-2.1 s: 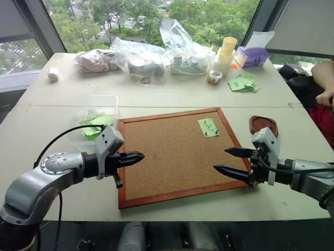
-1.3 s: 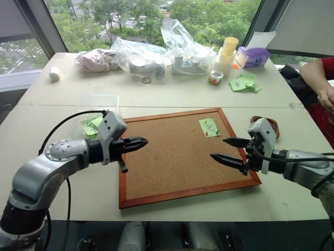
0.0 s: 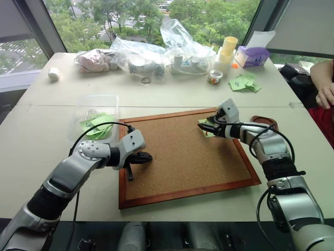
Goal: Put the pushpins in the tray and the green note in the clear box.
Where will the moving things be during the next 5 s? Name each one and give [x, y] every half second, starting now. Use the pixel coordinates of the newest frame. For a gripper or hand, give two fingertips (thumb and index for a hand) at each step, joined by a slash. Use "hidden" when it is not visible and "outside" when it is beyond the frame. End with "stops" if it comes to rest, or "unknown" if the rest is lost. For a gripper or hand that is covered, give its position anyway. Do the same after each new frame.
yellow pushpin: [205, 121] [205, 121] [209, 120] [237, 121] [265, 122] hidden hidden [260, 121] [260, 121] hidden hidden
dark blue pushpin: hidden hidden hidden hidden [217, 132] [217, 132] [217, 132] [217, 132] [217, 130] [221, 124] [229, 125]
right gripper: [197, 124]/[207, 118] [203, 121]/[206, 119] [208, 120]/[210, 118] [236, 121]/[238, 120] [264, 122]/[266, 121] [246, 122]/[256, 117] [225, 124]/[243, 116] [208, 134]/[221, 127] [216, 130]/[219, 129] [220, 123]/[222, 122] [228, 124]/[230, 123]

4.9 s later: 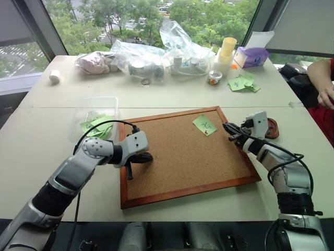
dark blue pushpin: [224, 125] [250, 125] hidden hidden [262, 129] stops
red pushpin: [206, 133] [206, 133] [206, 133] [206, 133] [206, 133] [205, 131] [206, 124] [208, 120] [203, 120] [209, 119] [201, 130]
green paper note: [205, 125] [205, 125] [205, 125] [205, 125] [205, 125] [205, 124] [206, 117] [211, 114] [209, 124] [216, 123] [208, 134]
left gripper: [153, 158]/[151, 157] [153, 158]/[151, 157] [153, 158]/[151, 157] [153, 158]/[151, 157] [153, 158]/[151, 157] [152, 158]/[151, 157] [152, 158]/[151, 157] [181, 113]/[165, 107] [201, 114]/[189, 122] [196, 112]/[187, 121] [199, 122]/[189, 130]
right gripper: [222, 124]/[225, 123] [248, 124]/[251, 123] [256, 123]/[269, 119] [226, 113]/[246, 107] [196, 135]/[209, 127] [203, 131]/[206, 129] [204, 123]/[207, 122] [206, 120]/[209, 118] [201, 120]/[203, 118] [207, 119]/[209, 117] [199, 130]/[201, 128]

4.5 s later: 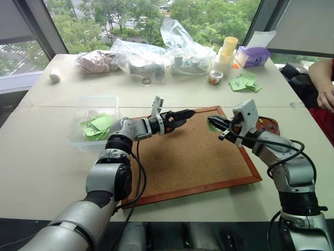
red pushpin: [209, 119] [201, 130] [193, 141] [186, 150] [186, 148] [205, 106] [266, 106] [262, 123] hidden hidden hidden
green paper note: [216, 123] [208, 134] [200, 145] [194, 155] [193, 153] [192, 140] [183, 119] [181, 128] [173, 127] [134, 124] [102, 121]
left gripper: [196, 112]/[187, 121] [199, 122]/[189, 130] [202, 132]/[191, 139] [207, 142]/[194, 146] [206, 138]/[204, 139] [200, 126]/[199, 127] [196, 107]/[194, 108] [193, 121]/[192, 121] [183, 119]/[179, 119] [132, 110]/[112, 113] [94, 104]/[60, 109]
right gripper: [207, 119]/[209, 117] [199, 130]/[201, 128] [190, 142]/[193, 139] [183, 151]/[185, 148] [183, 150]/[185, 146] [202, 107]/[204, 104] [264, 106]/[266, 104] [260, 123]/[264, 122] [249, 124]/[260, 118] [212, 135]/[221, 120] [184, 143]/[191, 121]
human hand: [318, 103]/[331, 111] [318, 103]/[331, 111] [318, 103]/[331, 111] [317, 102]/[331, 111] [317, 104]/[332, 115] [315, 106]/[331, 116] [319, 106]/[329, 116] [314, 105]/[329, 115] stops

